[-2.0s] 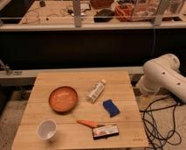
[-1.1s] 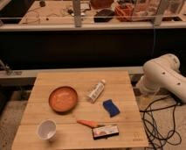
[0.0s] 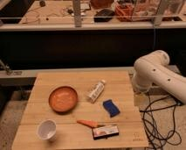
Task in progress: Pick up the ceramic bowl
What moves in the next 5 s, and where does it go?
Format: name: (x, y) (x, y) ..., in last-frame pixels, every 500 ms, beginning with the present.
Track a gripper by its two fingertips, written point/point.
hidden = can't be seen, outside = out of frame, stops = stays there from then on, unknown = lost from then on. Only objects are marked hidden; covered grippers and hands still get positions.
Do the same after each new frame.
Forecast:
robot's right gripper: (139, 105)/(133, 84) (134, 103)/(128, 82) (125, 101)/(118, 81) (123, 101)/(114, 82) (118, 100)/(108, 82) (112, 100)/(101, 82) (108, 99)/(95, 82) (106, 99)/(92, 83) (104, 99)/(89, 84) (102, 100)/(87, 85) (100, 99)/(86, 85)

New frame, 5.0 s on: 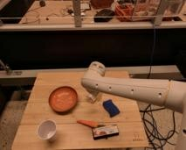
robot's right gripper: (100, 99)/(86, 85) (98, 98)/(85, 86) (97, 98)/(83, 85) (96, 97)/(82, 85) (94, 97)/(79, 85) (91, 97)/(76, 85) (89, 97)/(73, 86) (87, 97)/(72, 87) (83, 97)/(68, 89) (79, 93)/(70, 88) (74, 88)/(73, 88)

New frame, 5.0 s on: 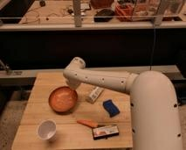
robot's right gripper: (74, 88)/(73, 88) (72, 87)/(71, 86) (70, 85)/(69, 85) (70, 85)/(69, 84) (73, 84)/(71, 84) (73, 85)/(71, 84) (71, 84)/(70, 84) (70, 84)/(69, 84) (69, 84)/(68, 83) (69, 84)/(68, 83) (70, 82)/(69, 82)

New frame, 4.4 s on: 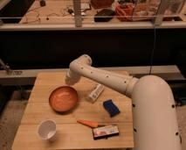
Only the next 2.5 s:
robot's right gripper: (70, 84)/(69, 83) (70, 83)/(69, 82) (70, 82)/(69, 81) (74, 80)/(73, 79) (79, 81)/(74, 79) (80, 86)/(66, 78)

